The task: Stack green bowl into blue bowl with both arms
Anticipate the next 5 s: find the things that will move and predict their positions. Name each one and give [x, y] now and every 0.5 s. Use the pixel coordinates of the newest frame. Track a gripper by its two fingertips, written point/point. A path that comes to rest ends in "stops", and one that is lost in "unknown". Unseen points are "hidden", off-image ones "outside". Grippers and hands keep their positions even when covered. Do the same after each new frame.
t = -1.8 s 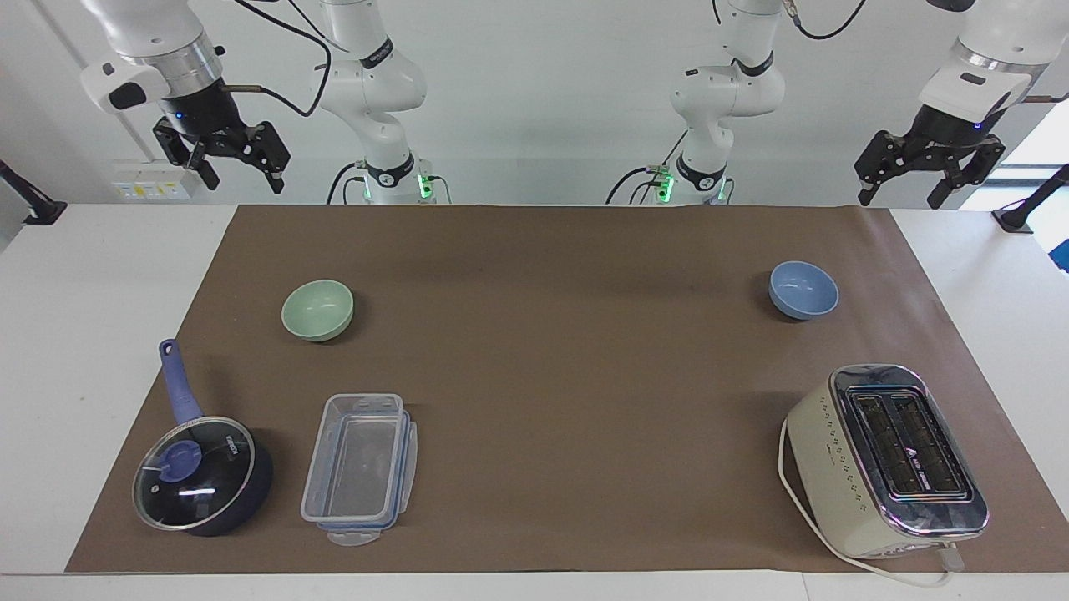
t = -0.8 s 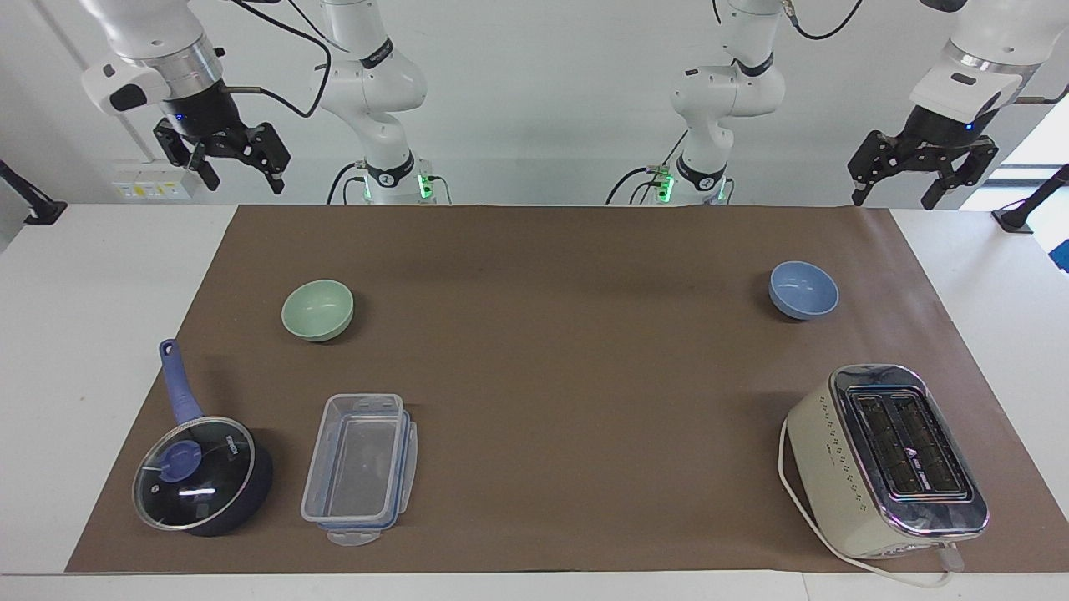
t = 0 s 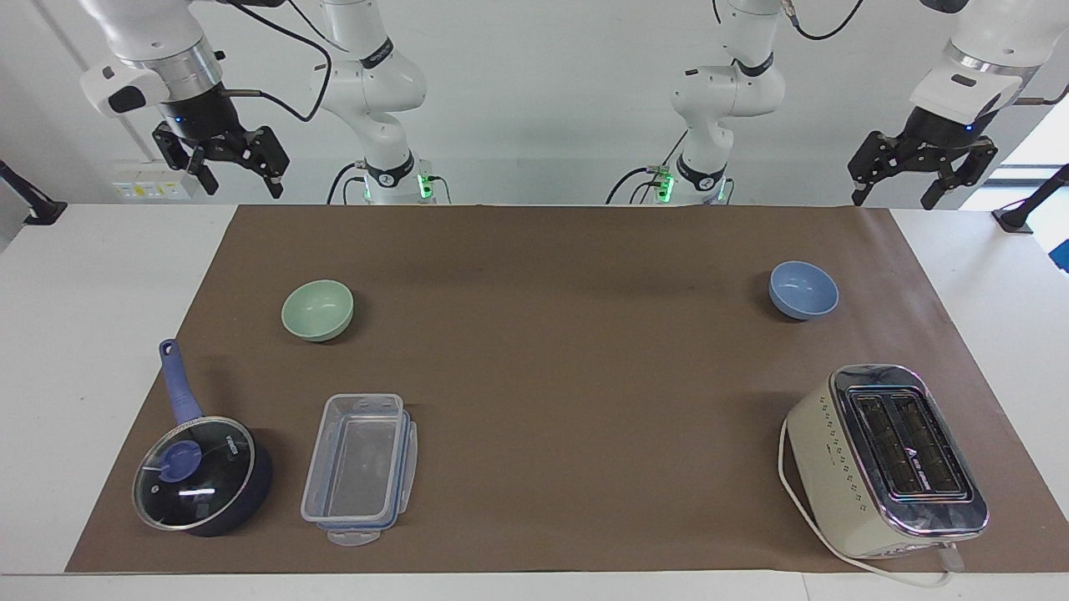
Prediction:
robot's left gripper: [861, 201]/[925, 205] [861, 201]/[925, 205] [861, 202]/[925, 205] [860, 202]/[924, 205] [861, 203]/[925, 205] [871, 208]/[928, 213] [846, 244]/[894, 250] [821, 270]/[864, 275] [817, 284]/[851, 287] [820, 292]/[834, 294] [827, 293]/[829, 293]
robot's right gripper: [216, 190]/[276, 194] [216, 190]/[276, 194] [216, 189]/[276, 193] [216, 189]/[277, 193] [216, 189]/[277, 193] [217, 189]/[277, 193] [217, 189]/[277, 192] [217, 189]/[277, 193] [218, 189]/[278, 193] [215, 191]/[274, 196] [222, 222]/[281, 224]

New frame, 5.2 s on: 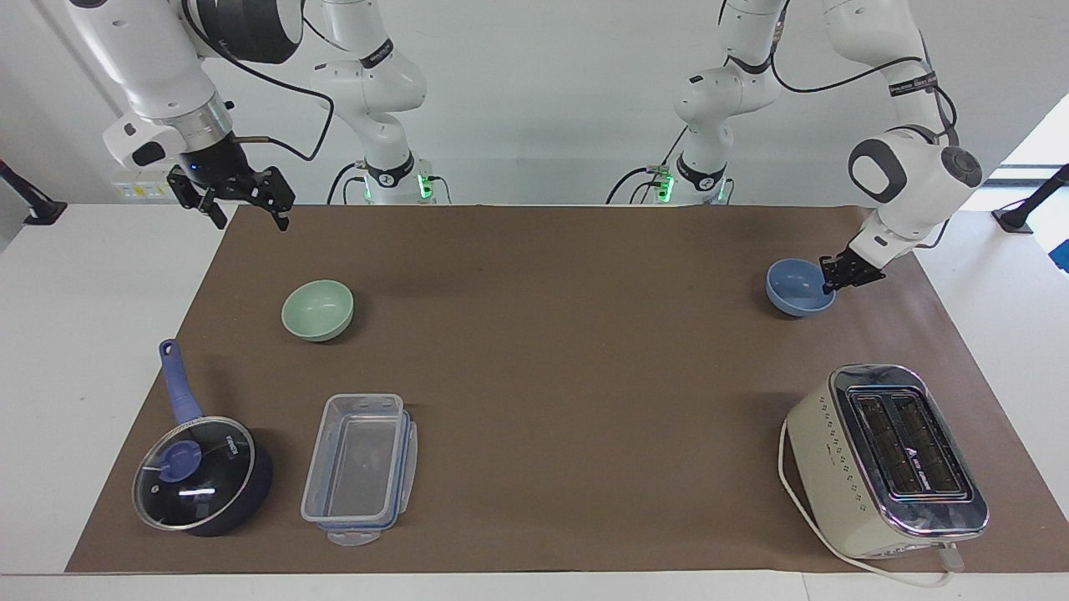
green bowl: [317, 311] [317, 311] [317, 311] [317, 311] [317, 311] [317, 318] [308, 318] [304, 294] [355, 274] [451, 263] [520, 254]
blue bowl: [800, 289] [802, 285] [792, 262] [692, 264] [594, 277] [548, 284] stops
robot's left gripper: [827, 293]/[829, 293] [829, 290]/[831, 291] [820, 269]/[822, 269] [721, 268]/[723, 268] [608, 280]/[610, 280] [573, 285]/[575, 285] [575, 285]/[578, 285] [564, 284]/[596, 286] [618, 289]/[664, 295] [739, 251]/[795, 260] [832, 214]/[896, 222]
robot's right gripper: [226, 227]/[283, 229] [239, 269]/[293, 269] [249, 307]/[298, 307] [261, 318]/[306, 316] [268, 323]/[309, 323] [286, 326]/[295, 326] [274, 326]/[276, 326] [260, 299]/[262, 299] [308, 286]/[310, 285] [405, 276]/[407, 276] [502, 264]/[504, 264]

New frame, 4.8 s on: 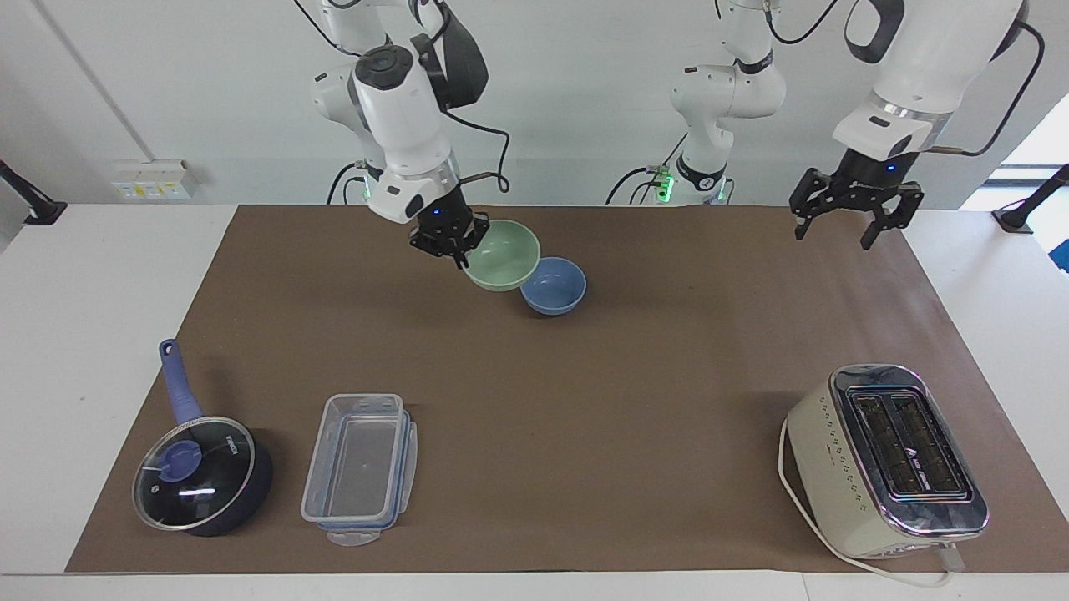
green bowl: [499, 255] [541, 252] [553, 263] [555, 268] [556, 273] stops
robot's left gripper: [803, 236]/[865, 244] [835, 212]/[899, 221] [833, 202]/[897, 210] [830, 198]/[893, 207] [840, 197]/[902, 205] stops
robot's right gripper: [463, 267]/[466, 266] [506, 263]/[509, 263] [525, 274]/[527, 273] [524, 280]/[526, 280] [525, 284]/[528, 283] [524, 287]/[526, 286] [523, 288]/[526, 287] [516, 290]/[535, 284] [487, 297]/[532, 286] [419, 277]/[469, 272] [328, 257]/[382, 257]

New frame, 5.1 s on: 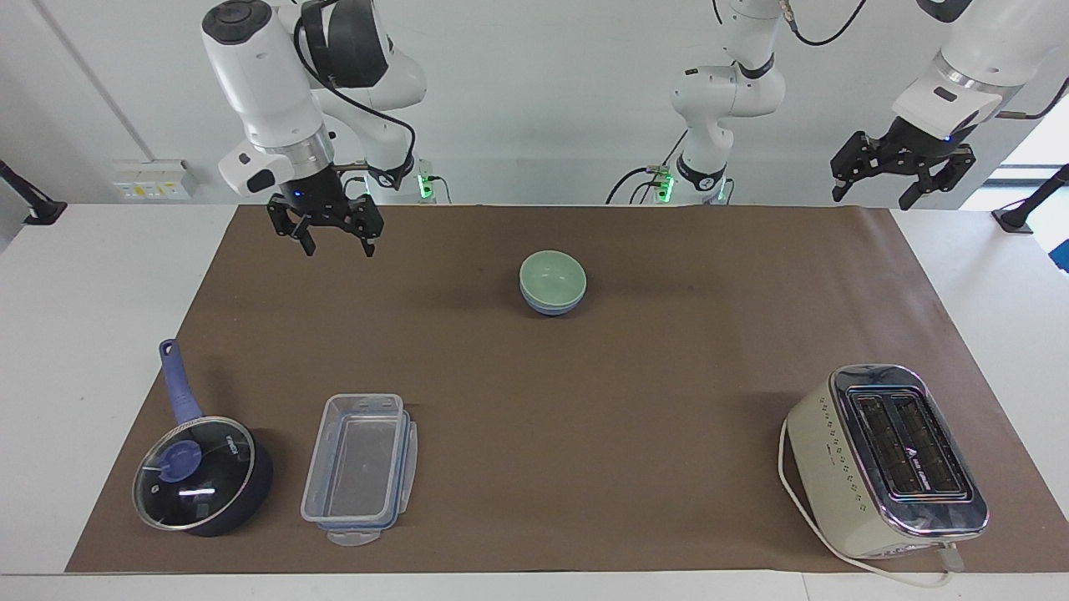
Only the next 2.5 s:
robot's right gripper: [312, 252]/[368, 253] [244, 224]/[302, 228] [223, 187]/[282, 193] stops

